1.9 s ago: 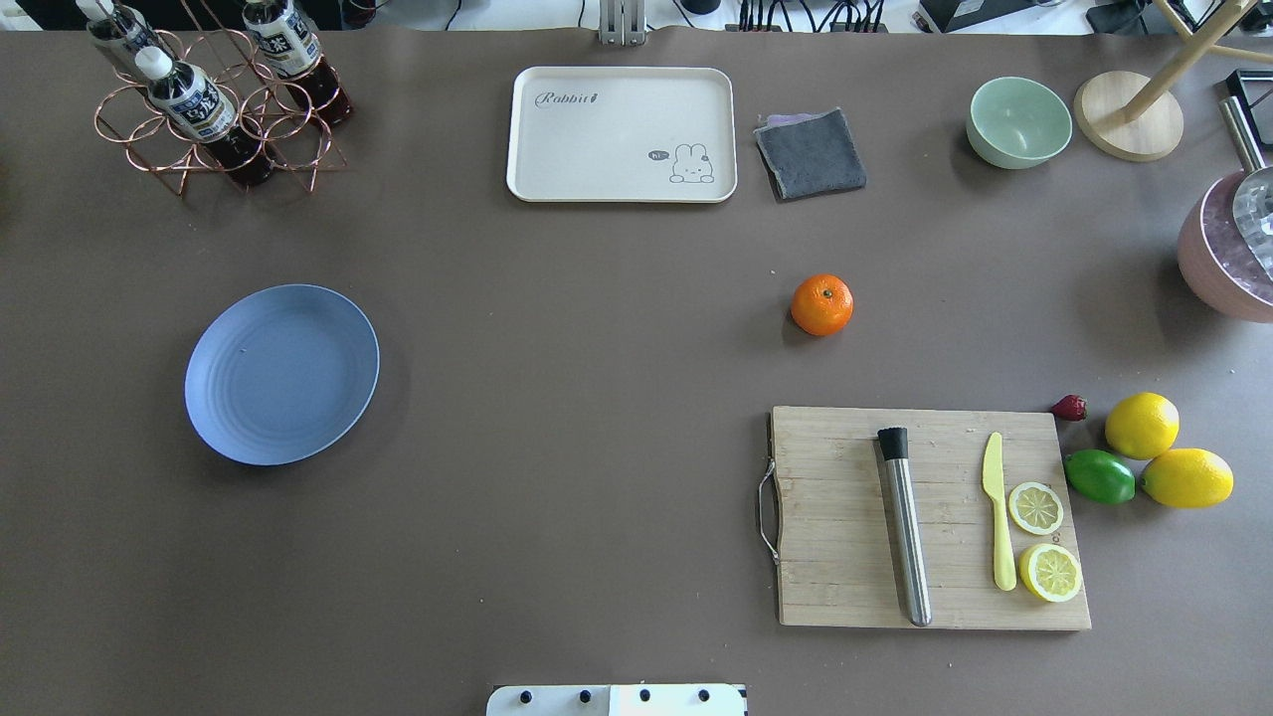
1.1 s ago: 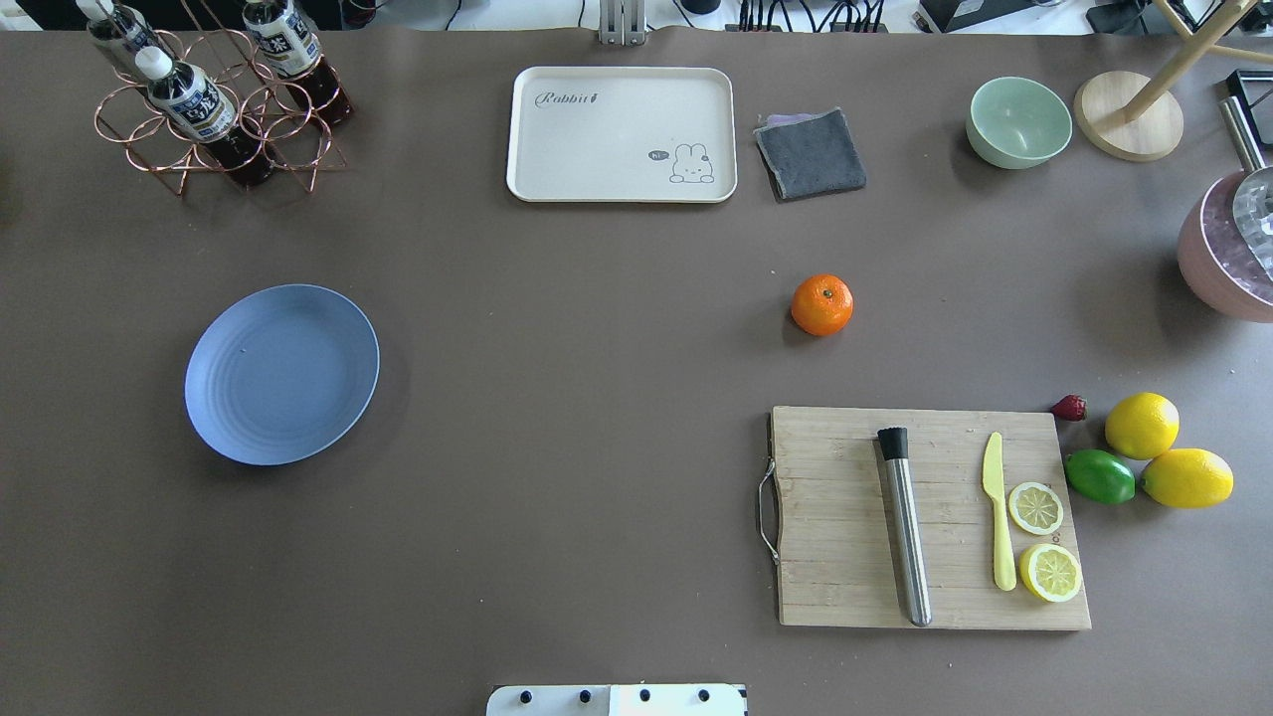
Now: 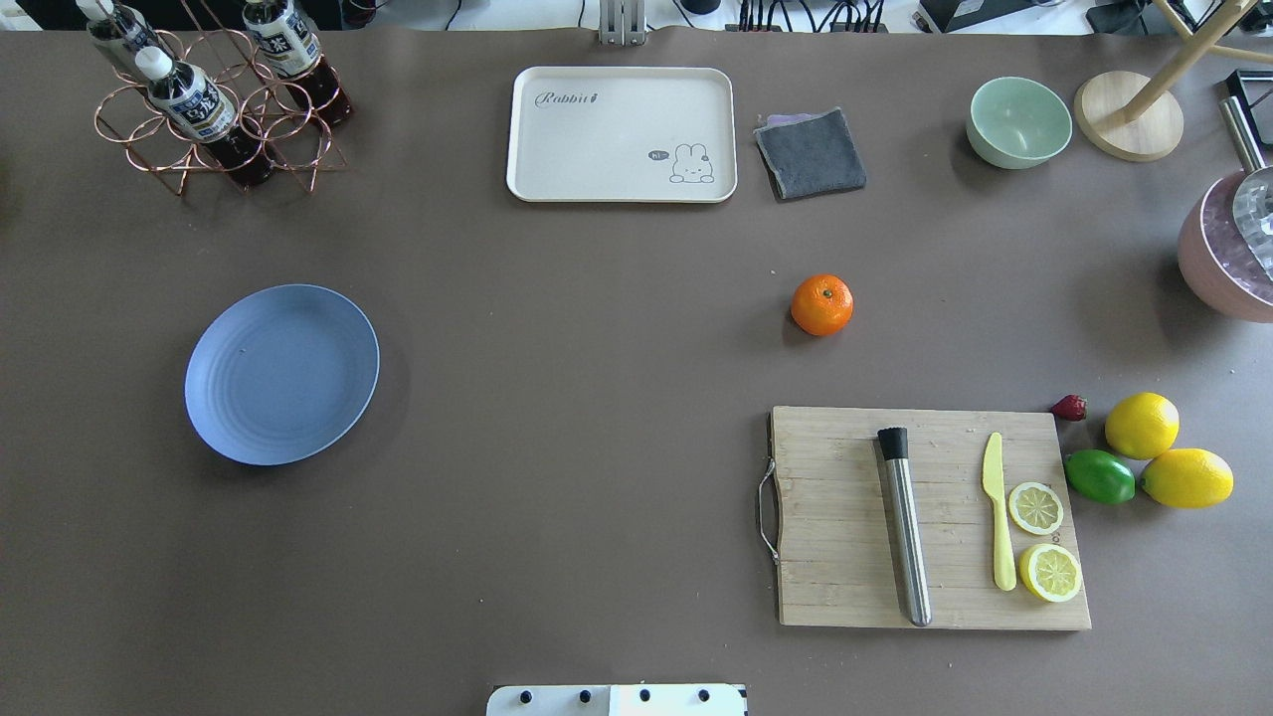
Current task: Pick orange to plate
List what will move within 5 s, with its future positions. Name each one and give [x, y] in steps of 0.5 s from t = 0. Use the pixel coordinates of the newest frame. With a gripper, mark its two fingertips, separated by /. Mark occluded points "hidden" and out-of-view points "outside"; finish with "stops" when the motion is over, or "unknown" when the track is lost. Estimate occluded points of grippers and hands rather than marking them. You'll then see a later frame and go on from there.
robot's left gripper: outside outside outside outside outside outside outside outside outside [59, 306]/[124, 297] [128, 348]/[191, 339]
robot's right gripper: outside outside outside outside outside outside outside outside outside outside [1211, 218]/outside

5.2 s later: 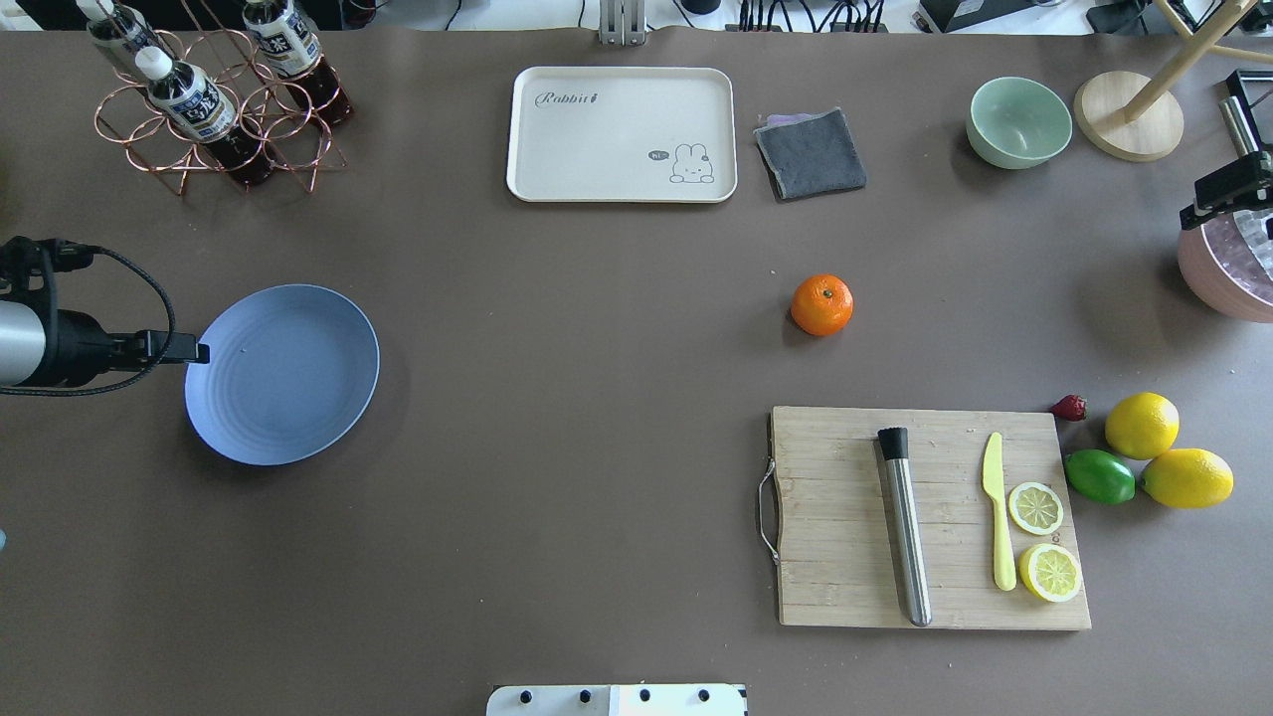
blue plate: [282, 374] [282, 374] [285, 375] [288, 366] [367, 304] [526, 301] [620, 349] [628, 376] stops
robot's left gripper: [144, 362]/[207, 355] [179, 382]/[233, 379] [208, 382]/[216, 382] [204, 361]/[208, 361] [277, 304]/[280, 303] [436, 312]/[439, 310] [534, 373]/[538, 372] [545, 400]/[548, 398] [511, 383]/[559, 359] [497, 381]/[561, 350] [489, 375]/[553, 344]
robot's right gripper: [1187, 222]/[1267, 230] [1164, 225]/[1243, 233] [1161, 225]/[1240, 232] [1147, 216]/[1226, 223] [1044, 223]/[1122, 230] [882, 250]/[959, 260] [823, 266]/[897, 274] [808, 265]/[880, 273] [796, 280]/[868, 288] [790, 294]/[860, 301] [781, 296]/[841, 305]

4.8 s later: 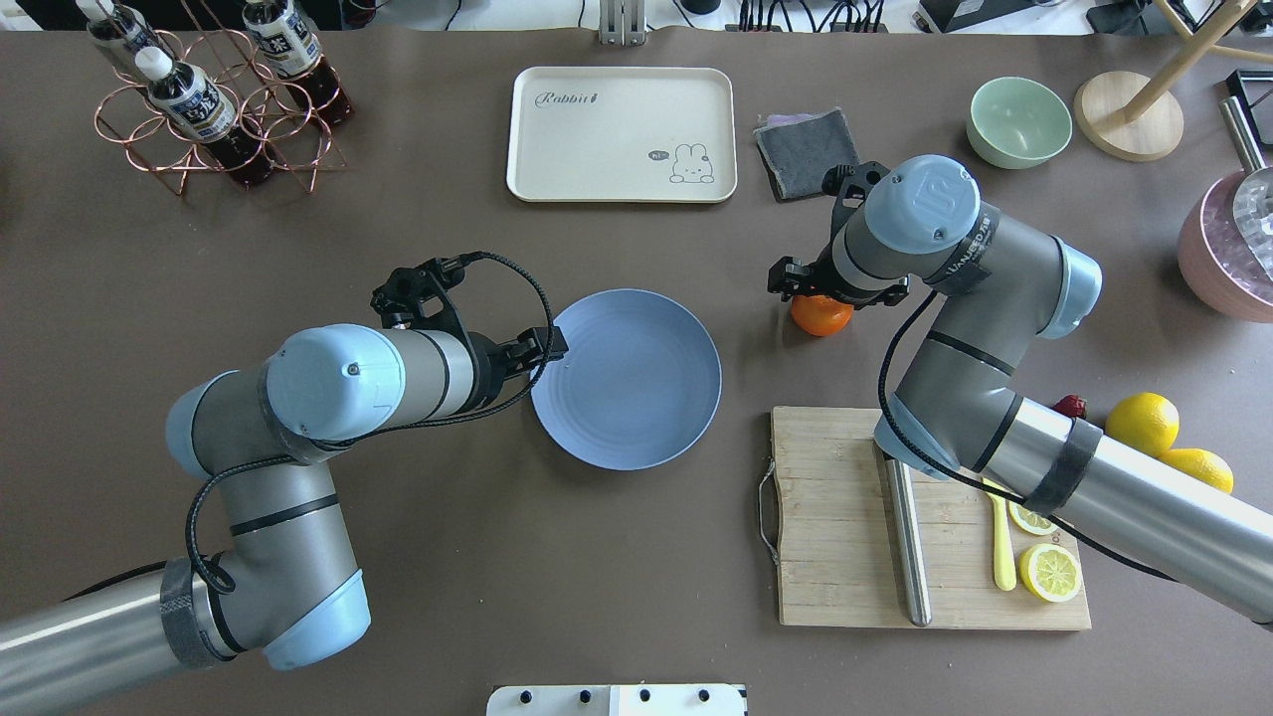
orange: [821, 304] [800, 302] [730, 286] [668, 306] [639, 334] [630, 367] [632, 378] stops
robot's left gripper: [492, 380]/[556, 349] [479, 359]/[544, 329] [358, 286]/[429, 275] [229, 245]/[305, 239] [80, 250]/[156, 253] outside/[38, 271] outside/[23, 274] outside/[5, 270] outside outside outside
robot's right gripper: [785, 294]/[852, 302] [771, 296]/[825, 304] [698, 273]/[756, 282] [634, 296]/[693, 305] [607, 322]/[667, 329] [596, 358]/[655, 362] [597, 368]/[661, 371] [597, 326]/[678, 334] [810, 237]/[903, 242] [1150, 204]/[1245, 190] outside

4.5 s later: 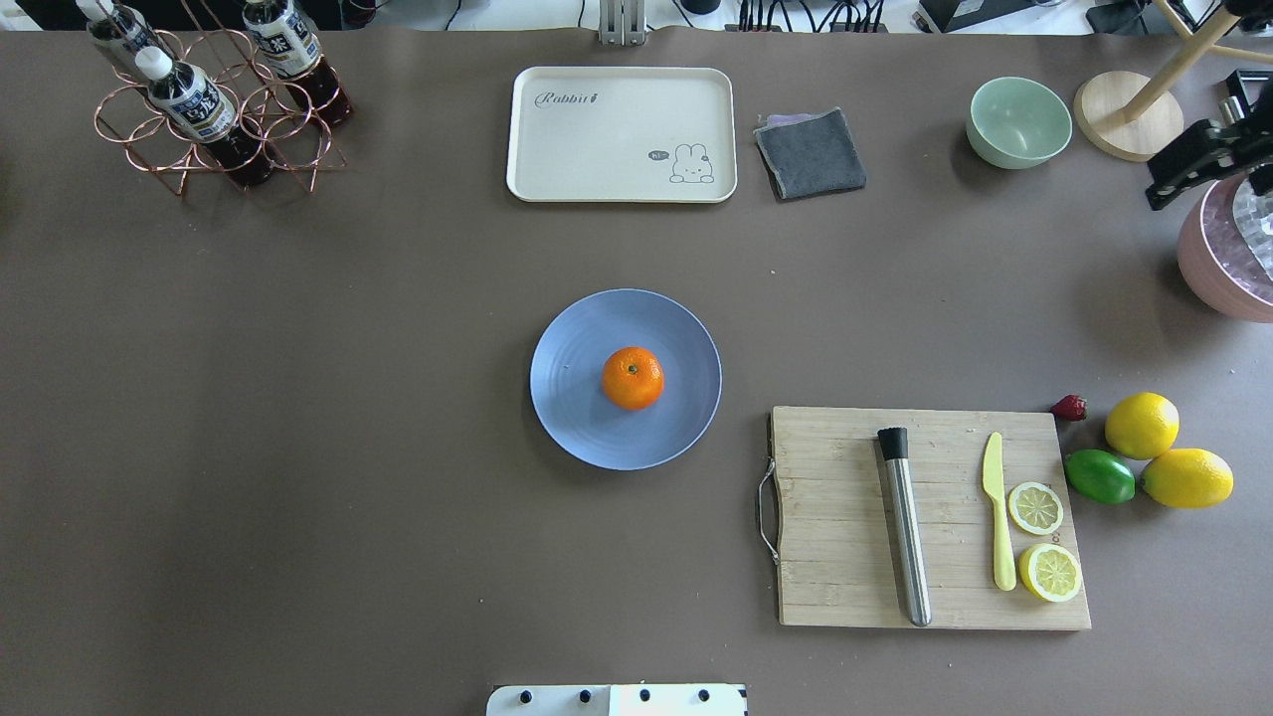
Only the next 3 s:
robot's right gripper: [1157, 204]/[1252, 190] outside outside outside outside outside outside

